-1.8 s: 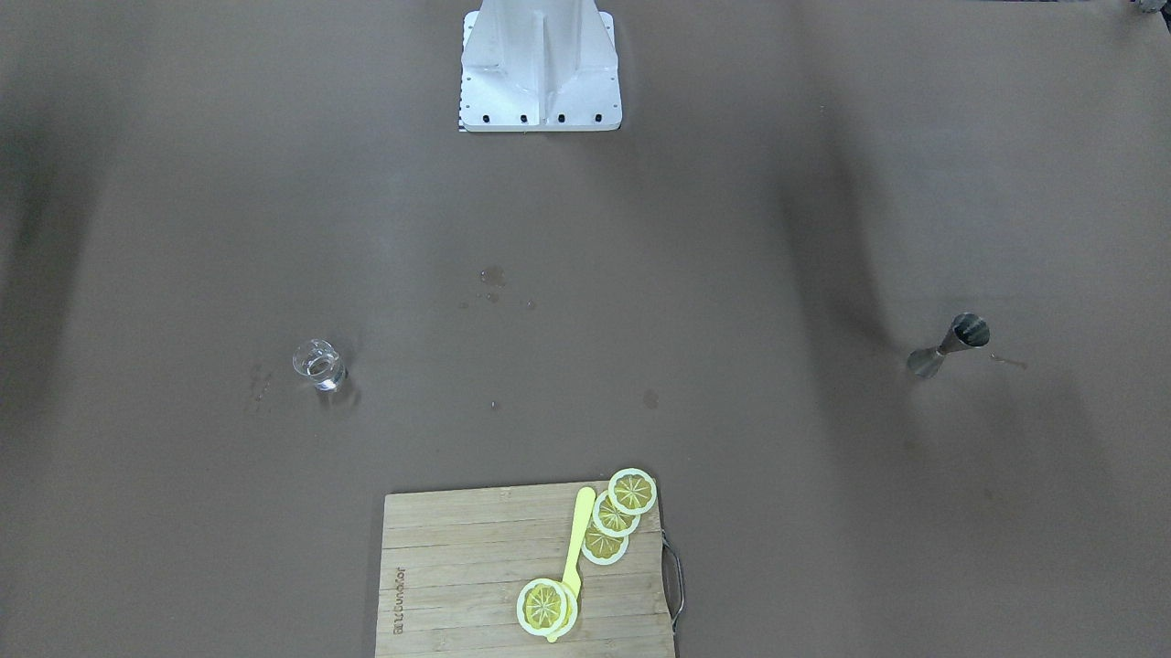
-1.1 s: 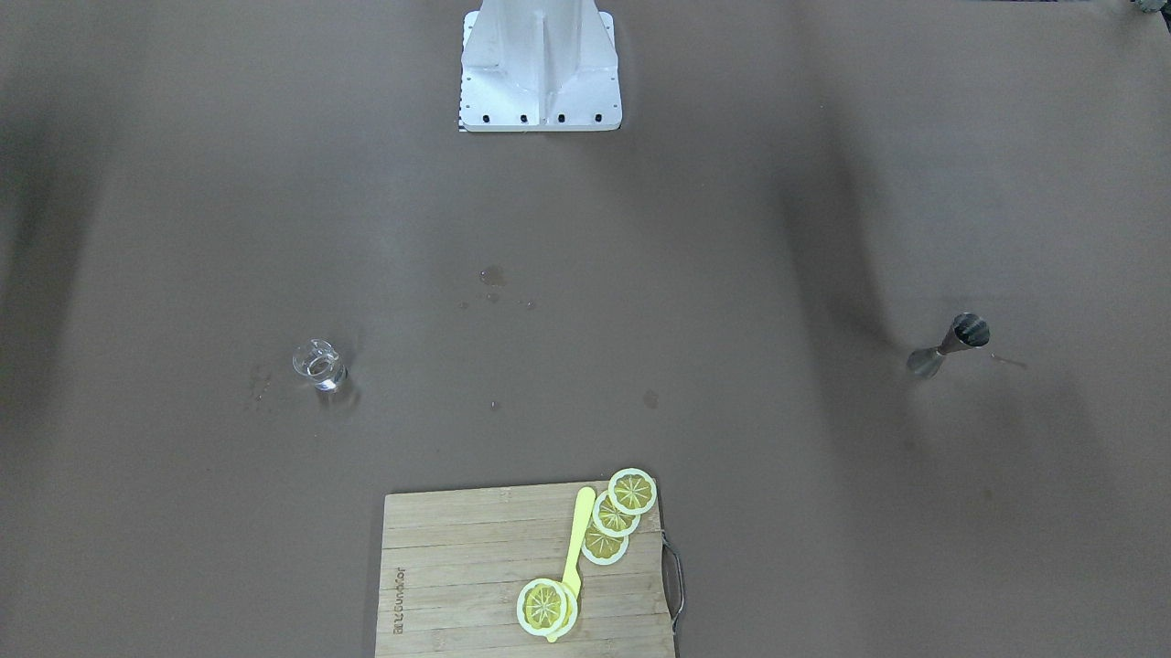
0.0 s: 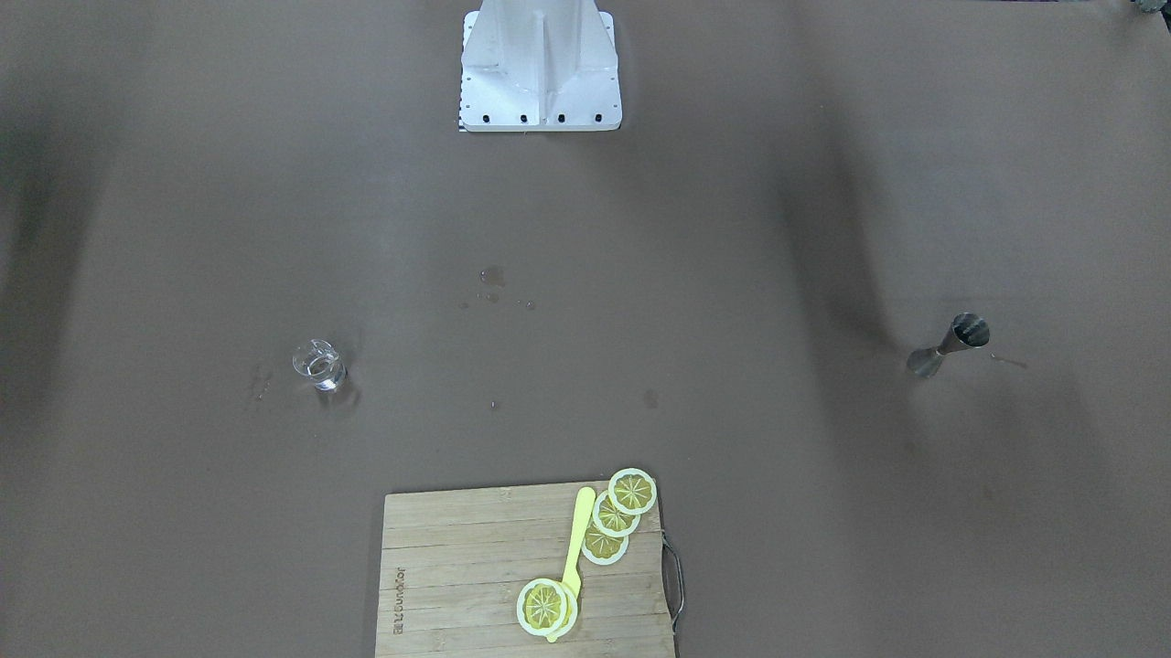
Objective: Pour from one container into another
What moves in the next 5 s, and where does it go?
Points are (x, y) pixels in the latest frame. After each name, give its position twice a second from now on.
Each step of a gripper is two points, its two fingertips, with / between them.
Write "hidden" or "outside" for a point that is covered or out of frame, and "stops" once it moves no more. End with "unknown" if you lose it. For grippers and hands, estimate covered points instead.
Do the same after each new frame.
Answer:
robot's left gripper: outside outside outside outside outside outside outside outside outside outside outside/(1168, 276)
robot's right gripper: outside outside outside outside outside outside outside outside (66, 327)/outside (129, 360)/(60, 422) (165, 350)/(110, 414)

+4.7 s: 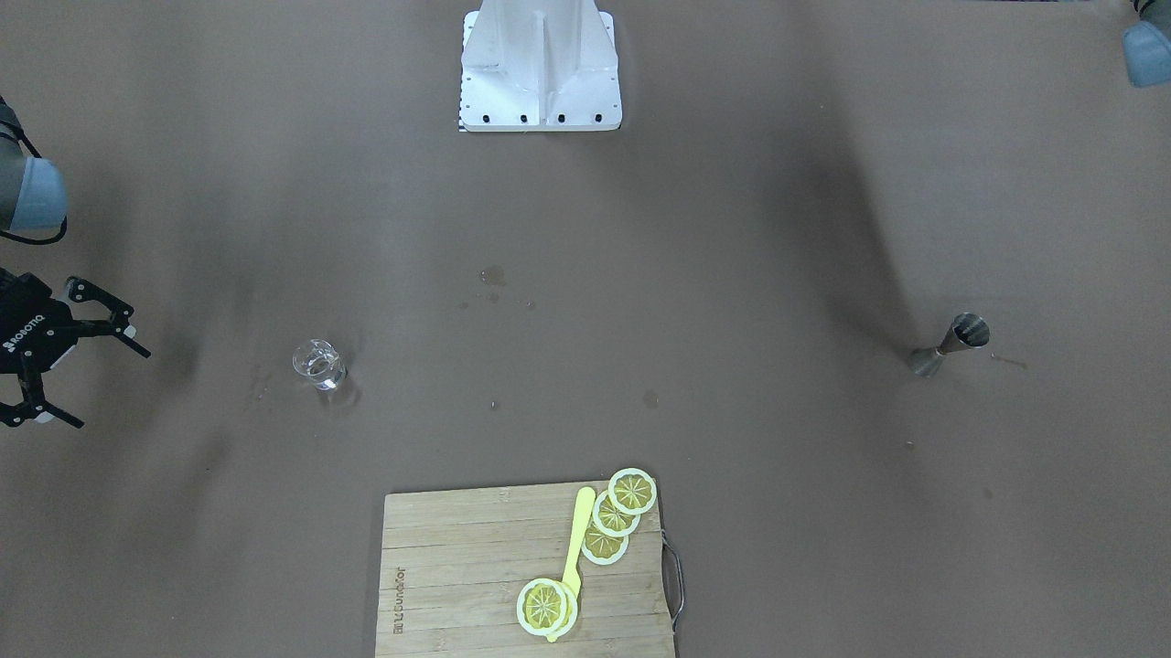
robot's left gripper: outside outside/(1101, 285) (1121, 268)/(1034, 263) (1107, 262)/(1024, 259) (1067, 263)/(990, 256) (1073, 251)/(998, 242) (1011, 236)/(945, 229) (990, 254)/(927, 253) (972, 286)/(916, 292) (968, 332)/(914, 344) (979, 349)/(931, 363)
robot's right gripper: (144, 358)/(81, 421) (175, 346)/(127, 411) (200, 343)/(166, 409) (223, 356)/(197, 422) (271, 349)/(257, 411) (289, 337)/(282, 398) (297, 344)/(290, 405) (306, 340)/(302, 401) (319, 334)/(316, 393) (322, 332)/(320, 390) (325, 335)/(324, 387)

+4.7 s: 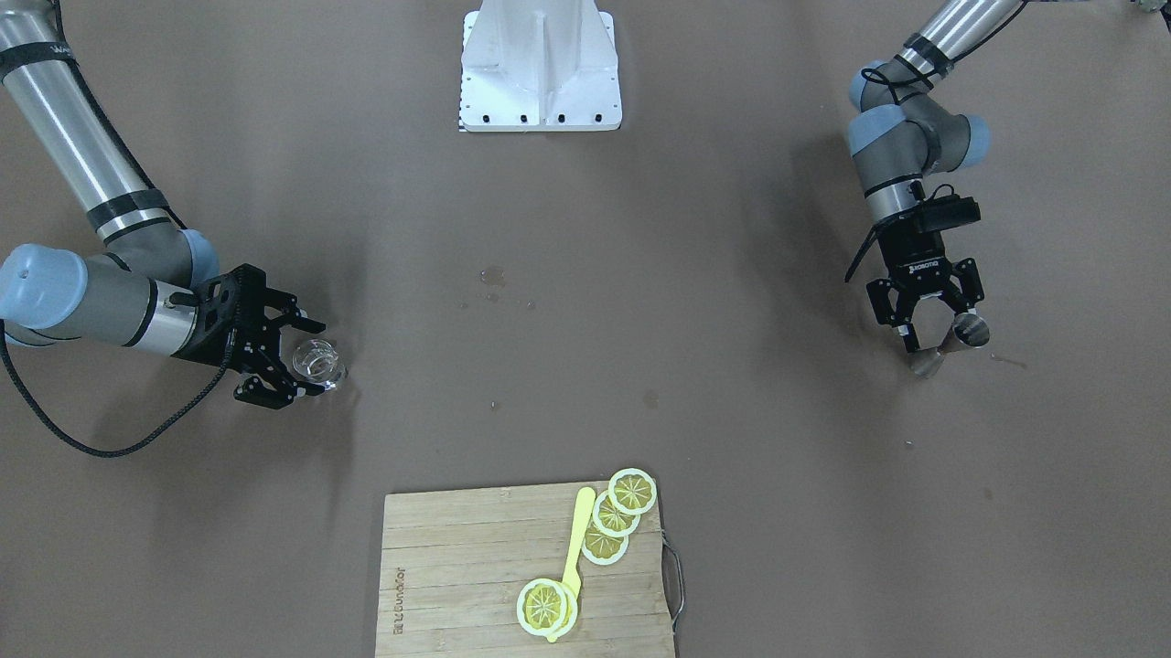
small clear glass cup: (320, 366) (321, 358) (319, 355) (309, 361) (300, 367) (288, 341) (277, 311) (272, 289) (268, 267) (265, 245) (273, 225)
steel double-cone jigger: (950, 344) (950, 344) (939, 346) (908, 352) (877, 357) (779, 384) (670, 415) (608, 403) (589, 391) (577, 379) (561, 361)
robot's left gripper: (968, 341)/(916, 354) (984, 352)/(937, 367) (972, 365)/(948, 373) (961, 372)/(948, 376) (895, 389)/(879, 392) (785, 419)/(766, 419) (678, 456)/(658, 453) (615, 448)/(596, 444) (598, 431)/(580, 426) (588, 422)/(571, 417) (564, 399)/(547, 393)
robot's right gripper: (323, 333)/(321, 389) (326, 336)/(325, 385) (329, 346)/(329, 377) (325, 349)/(323, 380) (311, 359)/(308, 391) (308, 353)/(304, 388) (295, 307)/(289, 344) (290, 283)/(281, 322) (289, 256)/(279, 295) (280, 239)/(266, 279) (293, 220)/(276, 260)

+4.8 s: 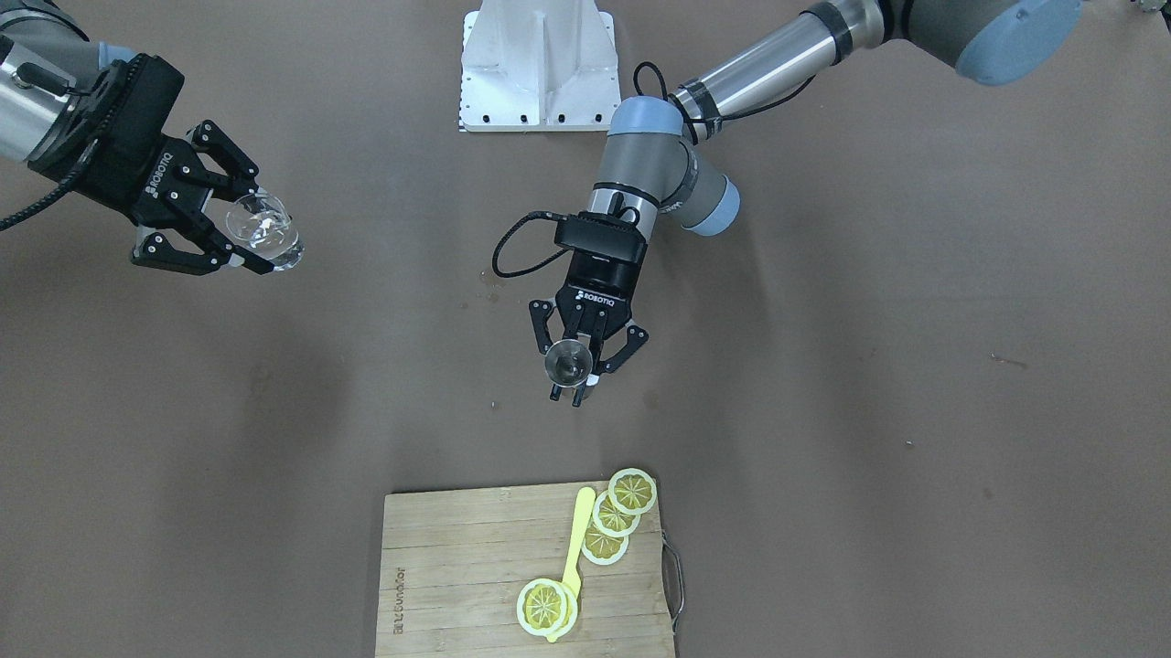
small clear glass cup: (263, 230) (290, 216) (317, 201) (343, 187) (351, 196) (359, 206) (380, 207) (398, 208) (416, 208) (429, 211) (441, 214)
steel double-cone jigger: (569, 371) (545, 343) (522, 314) (498, 286) (498, 270) (498, 254) stops
robot's left gripper: (574, 409)/(557, 404) (544, 380)/(528, 374) (518, 352)/(503, 346) (502, 326)/(487, 319) (494, 296)/(480, 289) (497, 290)/(483, 283) stops
robot's right gripper: (288, 227)/(272, 268) (304, 199)/(286, 239) (327, 174)/(311, 212) (354, 186)/(339, 224) (355, 203)/(341, 242) (353, 208)/(343, 246) (383, 204)/(375, 241) (391, 202)/(385, 239) (404, 206)/(399, 243) (418, 205)/(414, 242) (423, 208)/(421, 244)

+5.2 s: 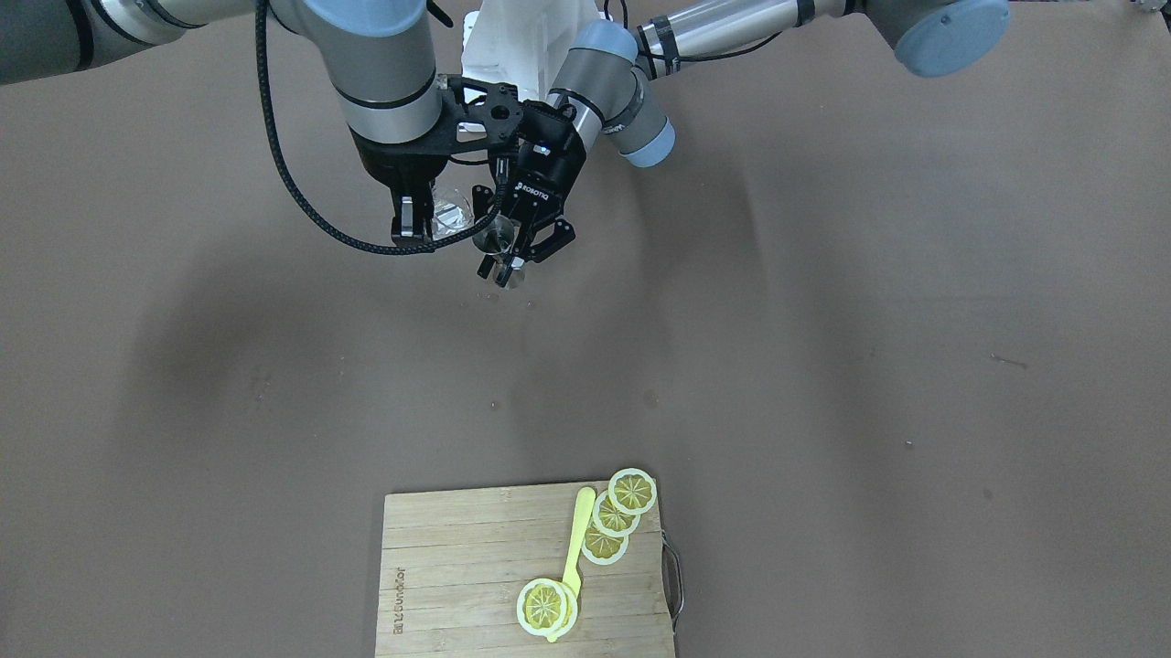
small clear glass cup: (446, 216) (445, 215) (443, 214) (450, 214) (453, 212) (435, 202) (416, 192) (372, 205) (314, 231) (256, 257) (196, 276)
steel double-cone jigger: (498, 249) (498, 249) (498, 249) (498, 249) (498, 248) (498, 248) (498, 247) (501, 247) (507, 248) (512, 248) (577, 257)
robot's left gripper: (497, 286)/(482, 279) (497, 286)/(482, 279) (497, 286)/(482, 279) (496, 286)/(482, 279) (496, 286)/(481, 279) (497, 286)/(482, 279) (497, 286)/(482, 279) (497, 286)/(482, 279) (497, 286)/(482, 279) (498, 286)/(483, 279) (564, 291)/(549, 284)
robot's right gripper: (427, 211)/(425, 249) (429, 213)/(428, 251) (425, 205)/(425, 243) (433, 203)/(435, 241) (430, 205)/(432, 243) (439, 199)/(441, 237) (420, 190)/(423, 228) (358, 191)/(358, 230) (293, 218)/(292, 257) (257, 248)/(255, 287) (212, 278)/(208, 316)

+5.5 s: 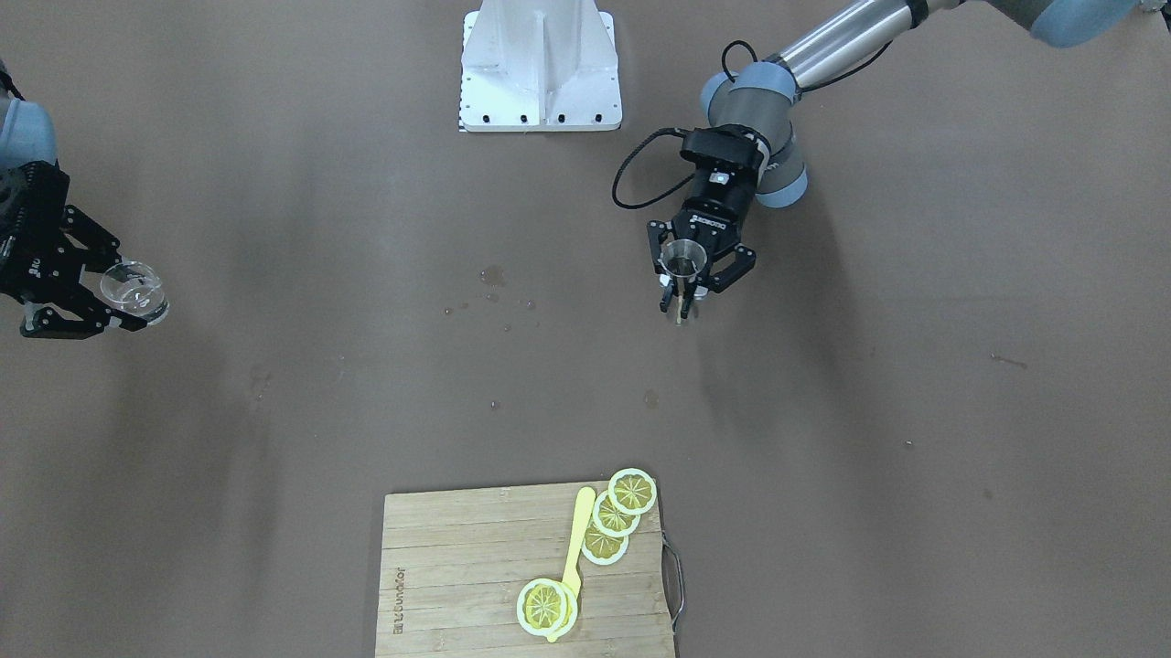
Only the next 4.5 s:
small clear glass cup: (134, 292) (136, 302) (151, 310) (189, 313) (228, 316) (261, 316) (268, 311) stops
steel double-cone jigger: (682, 272) (805, 288) (898, 297) (933, 295) (968, 292) (994, 288) (994, 281) (992, 275) (983, 276) (972, 277)
robot's left gripper: (681, 317)/(665, 312) (813, 331)/(796, 326) (910, 348)/(891, 343) (964, 349)/(946, 345) (993, 336)/(976, 334) (997, 323)/(981, 322) (1000, 312)/(984, 313) (1000, 307)/(985, 310) (1003, 302)/(990, 305) (988, 303)/(976, 306)
robot's right gripper: (150, 287)/(144, 323) (139, 299)/(136, 334) (167, 303)/(166, 336) (220, 316)/(219, 348) (249, 319)/(249, 349) (268, 313)/(268, 342) (278, 305)/(280, 333) (277, 301)/(280, 329) (277, 300)/(279, 328) (272, 286)/(275, 334)

